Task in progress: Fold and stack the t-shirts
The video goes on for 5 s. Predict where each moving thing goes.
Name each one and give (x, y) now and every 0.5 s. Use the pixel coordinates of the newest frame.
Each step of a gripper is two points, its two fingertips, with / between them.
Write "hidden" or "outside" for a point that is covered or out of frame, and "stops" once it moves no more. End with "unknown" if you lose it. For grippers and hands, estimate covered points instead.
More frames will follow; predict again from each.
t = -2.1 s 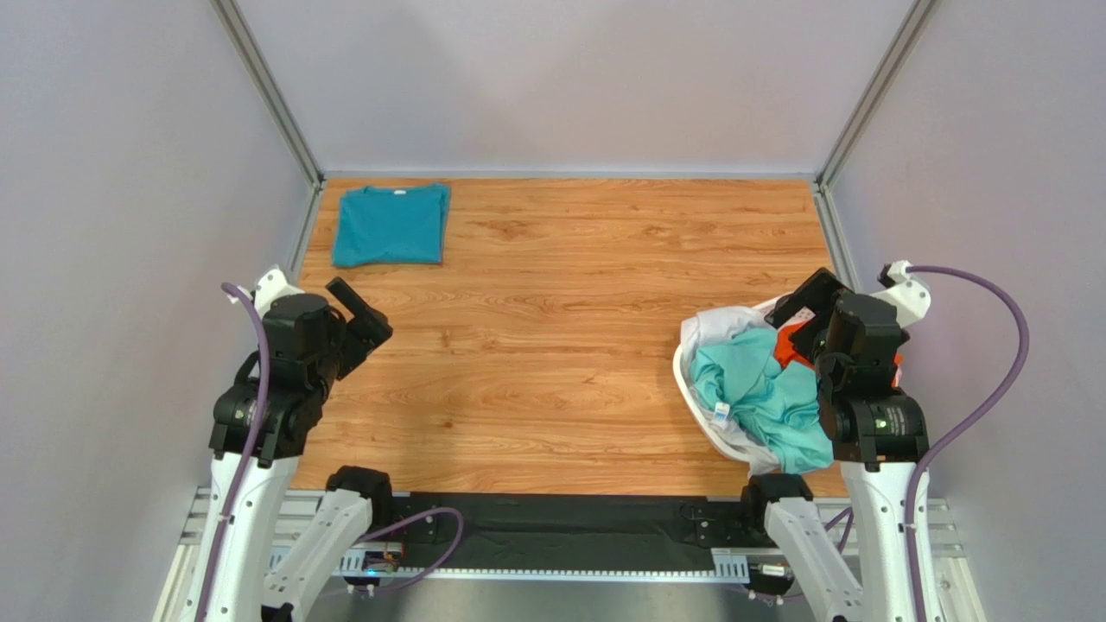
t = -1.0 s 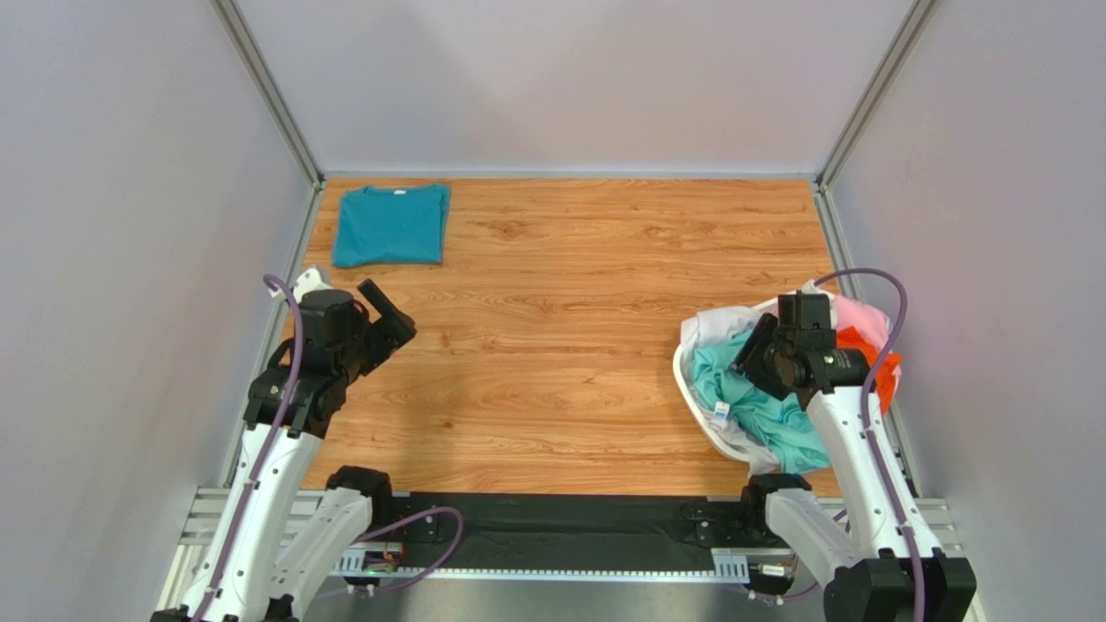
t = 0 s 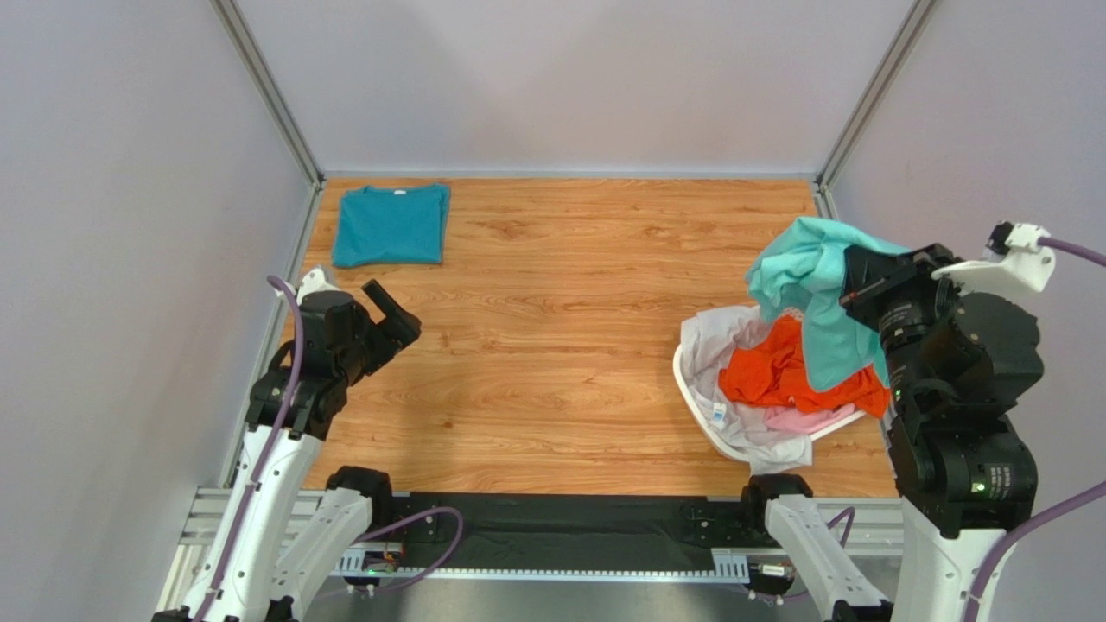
mint green t-shirt: (826, 299) (710, 196) (556, 284) (574, 335) (571, 335) (564, 335) (529, 346) (526, 346) (527, 329) (543, 303) (567, 362)
robot's left gripper: (377, 349)/(416, 320) (386, 351)/(425, 322) (387, 372)/(424, 340) (409, 399)/(448, 370) (449, 377)/(477, 360) (467, 360)/(467, 360) (430, 375)/(430, 375) (426, 378)/(426, 378) (392, 313)/(392, 313) (244, 284)/(244, 284) (263, 284)/(263, 284)
robot's right gripper: (857, 245)/(857, 246) (693, 130)/(694, 130) (576, 251)/(578, 251) (575, 311)/(620, 300) (617, 317)/(665, 314) (630, 307)/(677, 309) (608, 299)/(645, 302) (603, 315)/(605, 315) (638, 238)/(638, 238) (774, 163)/(774, 163) (770, 124)/(770, 124)

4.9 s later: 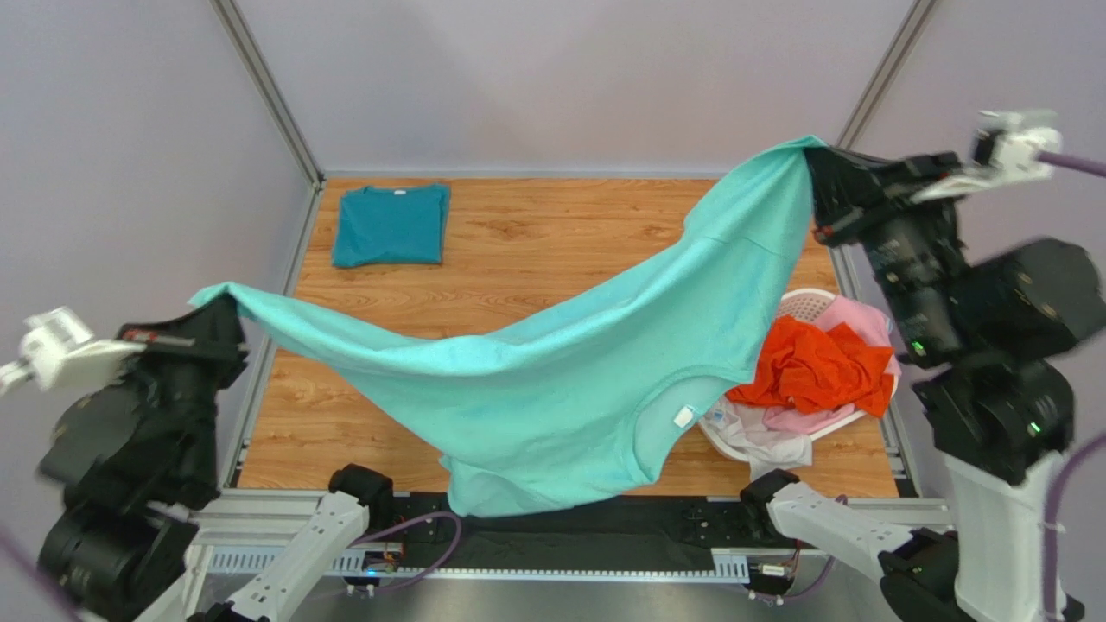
mint green t-shirt: (570, 363) (543, 359) (536, 358) (541, 354) (559, 346) stops
robot's left gripper: (232, 289)/(232, 289) (332, 390)/(367, 352) (353, 390)/(389, 351) (371, 415)/(406, 379) (375, 423)/(405, 391) (381, 421)/(400, 400) (380, 413)/(394, 397) (382, 401)/(396, 385) (382, 393)/(390, 385) (390, 381)/(390, 381) (392, 328)/(392, 328)
robot's right gripper: (806, 140)/(806, 140) (620, 229)/(663, 224) (558, 324)/(606, 310) (547, 413)/(590, 394) (587, 383)/(634, 375) (591, 383)/(637, 375) stops

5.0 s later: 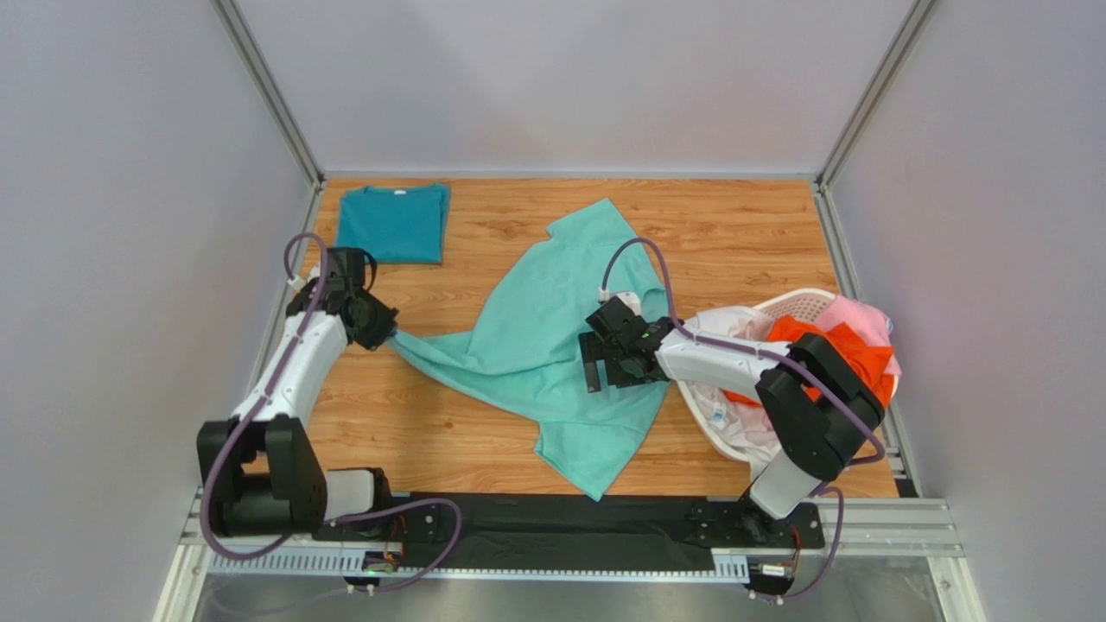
mint green t-shirt: (565, 344) (568, 339) (573, 352) (567, 365) (558, 365) (558, 364) (558, 363) (555, 332) (555, 301) stops
robot's left gripper: (392, 332)/(392, 332) (398, 311)/(398, 311) (391, 338)/(391, 338) (386, 358)/(386, 357) (362, 368)/(394, 331) (351, 408)/(379, 366) (360, 414)/(387, 372) (369, 410)/(396, 369) (404, 441)/(435, 404) (412, 447)/(430, 428) (408, 448)/(422, 434)
robot's right gripper: (597, 384)/(643, 376) (600, 384)/(646, 376) (610, 393)/(656, 384) (615, 395)/(661, 385) (600, 395)/(645, 381) (553, 492)/(582, 449) (570, 510)/(583, 491) (613, 385)/(613, 385) (620, 341)/(620, 341) (625, 351)/(625, 351) (627, 354)/(627, 354)

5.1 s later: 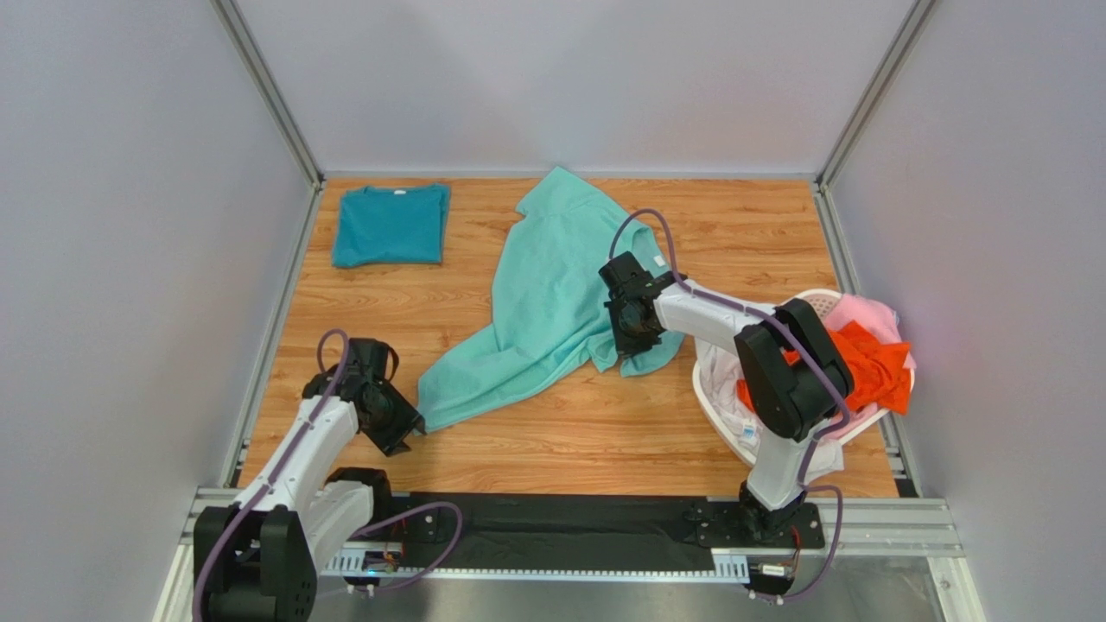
mint green t-shirt: (556, 299) (556, 299) (556, 299) (556, 299) (556, 297) (547, 293) (523, 312) (567, 324) (546, 388) (529, 386) (534, 363)
robot's left gripper: (409, 447)/(423, 432) (407, 437)/(424, 421) (411, 426)/(421, 417) (418, 419)/(419, 418) (417, 405)/(417, 405) (387, 335)/(387, 335) (323, 269)/(323, 269) (236, 279)/(236, 279) (267, 248)/(267, 248) (381, 259)/(381, 259) (411, 262)/(411, 262)
robot's right gripper: (627, 354)/(627, 354) (628, 356)/(628, 356) (629, 357)/(629, 357) (629, 358)/(629, 358) (632, 354)/(632, 354) (657, 321)/(657, 321) (719, 205)/(719, 205) (806, 193)/(806, 193) (727, 176)/(727, 176) (628, 219)/(628, 219) (613, 244)/(613, 244)

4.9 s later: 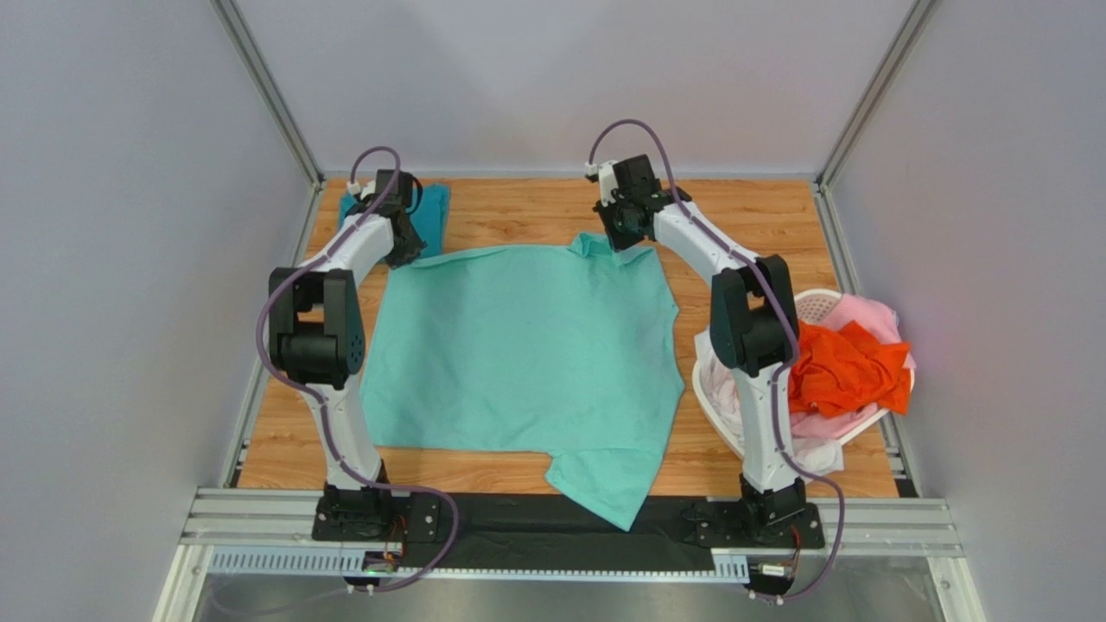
mint green t-shirt: (534, 363) (534, 363) (532, 370) (532, 378) (532, 382) (532, 387) (532, 387) (532, 387) (532, 386) (532, 376) (529, 367)
robot's left gripper: (407, 260)/(407, 260) (411, 268)/(411, 268) (403, 281)/(403, 281) (396, 300)/(396, 300) (391, 307)/(391, 307) (390, 324)/(390, 324) (366, 339)/(406, 313) (398, 326)/(436, 302) (401, 329)/(436, 304) (398, 323)/(433, 297) (396, 311)/(430, 285)
robot's right gripper: (615, 244)/(615, 244) (613, 249)/(613, 249) (618, 270)/(618, 270) (629, 295)/(629, 295) (635, 318)/(635, 318) (636, 343)/(638, 342) (617, 363)/(661, 345) (595, 321)/(643, 315) (606, 308)/(650, 308) (612, 300)/(655, 304) (607, 285)/(649, 289)

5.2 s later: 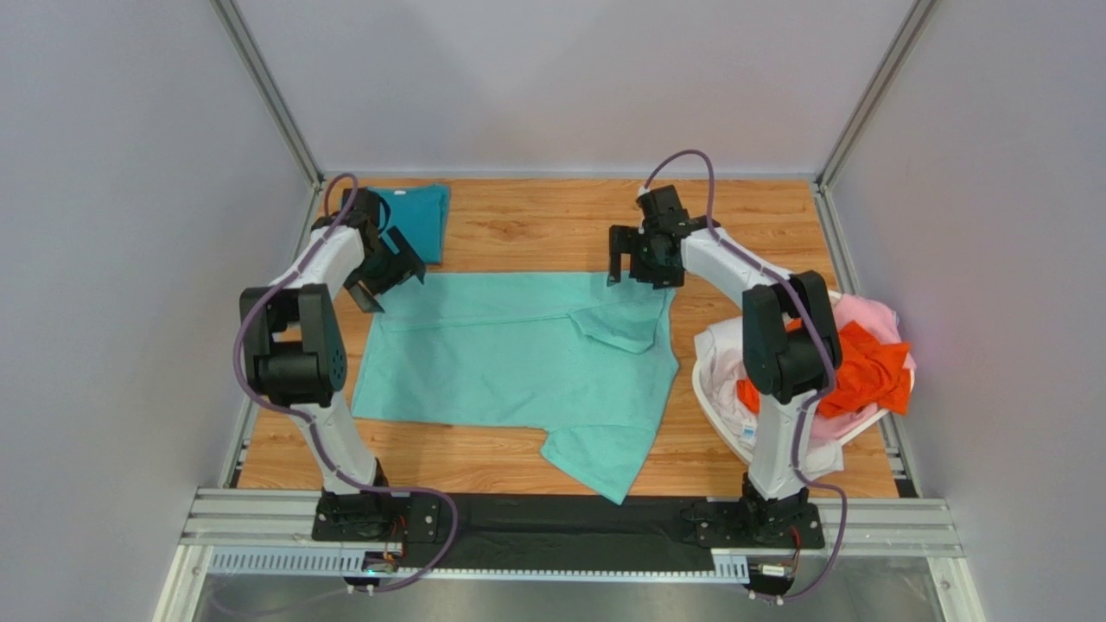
robot's left gripper: (385, 308)/(420, 282) (357, 398)/(393, 363) (355, 436)/(383, 402) (362, 432)/(379, 408) (369, 414)/(372, 411) (371, 409)/(371, 409) (373, 405)/(373, 405) (375, 402)/(375, 402) (375, 403)/(375, 403) (376, 404)/(376, 404) (377, 385)/(377, 385)
robot's right gripper: (610, 283)/(653, 286) (608, 338)/(654, 334) (610, 352)/(657, 347) (610, 352)/(657, 346) (609, 353)/(656, 347) (588, 382)/(633, 363) (567, 494)/(598, 453) (587, 510)/(603, 489) (597, 485)/(597, 485) (603, 425)/(603, 425) (620, 355)/(620, 355)

